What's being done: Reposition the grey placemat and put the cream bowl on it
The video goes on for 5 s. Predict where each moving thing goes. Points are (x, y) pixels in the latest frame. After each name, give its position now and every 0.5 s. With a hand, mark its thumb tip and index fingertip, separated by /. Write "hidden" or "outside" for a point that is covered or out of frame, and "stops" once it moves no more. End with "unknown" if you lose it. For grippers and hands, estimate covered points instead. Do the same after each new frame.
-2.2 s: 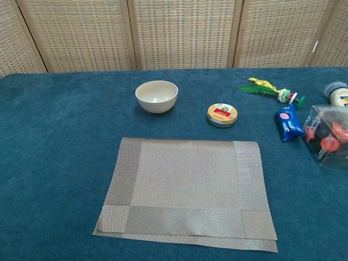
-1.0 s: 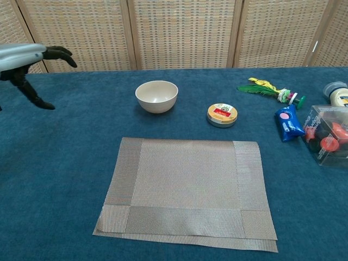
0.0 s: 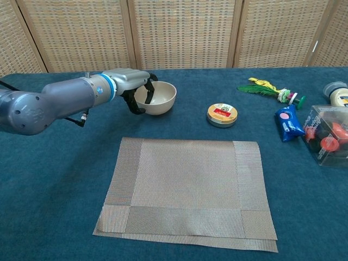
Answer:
cream bowl: (155, 98) (137, 79) (66, 77) (0, 108) (0, 121) stops
left robot hand: (144, 111)/(147, 103) (127, 94)/(129, 87) (100, 80)/(101, 72) outside (0, 111)/(18, 73) (40, 145)/(56, 120) (74, 195)/(90, 182) (87, 225)/(102, 213) (98, 228)/(112, 218) (102, 229)/(114, 221) (108, 225)/(113, 224)

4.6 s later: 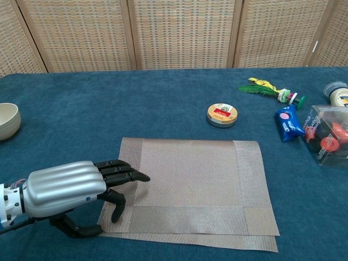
grey woven placemat: (189, 190) (190, 190) (190, 189) (189, 162) (161, 160) (146, 161) (138, 162) (138, 162) (138, 162) (138, 162) (135, 161)
left robot hand: (102, 229)/(114, 221) (109, 225)/(113, 225) (125, 188)/(128, 188) (128, 97)/(131, 94) (90, 82)/(91, 79) (42, 88)/(45, 57) (4, 92)/(8, 34) outside outside outside outside
right robot hand: outside outside outside outside outside outside outside (302, 159)/(251, 103) (252, 181)/(206, 137) (241, 190)/(195, 153) (229, 187)/(187, 150)

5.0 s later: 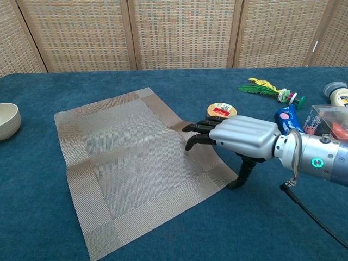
grey woven placemat: (135, 161) (133, 160) (132, 159) (132, 160) (147, 174) (199, 183) (209, 167) (229, 158) (245, 154) stops
round yellow tin: (221, 114) (221, 114) (221, 114) (221, 114) (221, 114) (221, 114) (221, 114) (221, 107) (220, 102) stops
left robot hand: outside outside outside outside outside outside outside outside outside (28, 146)/(65, 93) (68, 160)/(105, 118)
right robot hand: (229, 187)/(187, 150) (219, 177)/(185, 149) (213, 168)/(194, 156) (212, 167)/(209, 168) (240, 184)/(236, 187) (305, 150)/(299, 153) (285, 100)/(275, 102) (306, 72)/(270, 76) (338, 54)/(281, 43) outside outside

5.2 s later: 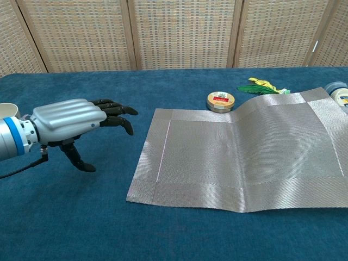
grey woven placemat: (245, 153) (245, 153) (246, 153) (250, 153) (253, 152) (254, 152) (234, 158) (185, 177) (170, 185) stops
left robot hand: (95, 169)/(132, 134) (121, 183)/(159, 152) (134, 178)/(173, 148) (145, 173)/(178, 147) (150, 170)/(163, 163) (153, 166)/(156, 164) (128, 159)/(131, 158) (67, 182)/(74, 180) (46, 202)/(53, 200) (22, 215)/(59, 142) outside

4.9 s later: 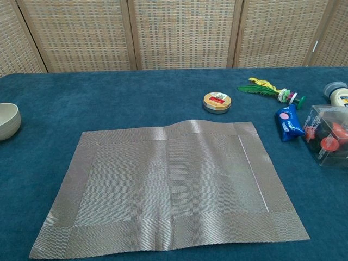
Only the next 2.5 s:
cream bowl: (0, 122) (0, 122) (0, 120) (16, 108) (95, 108) (159, 142)
left robot hand: outside outside outside outside (73, 124)/(76, 117) (135, 159)/(139, 152)

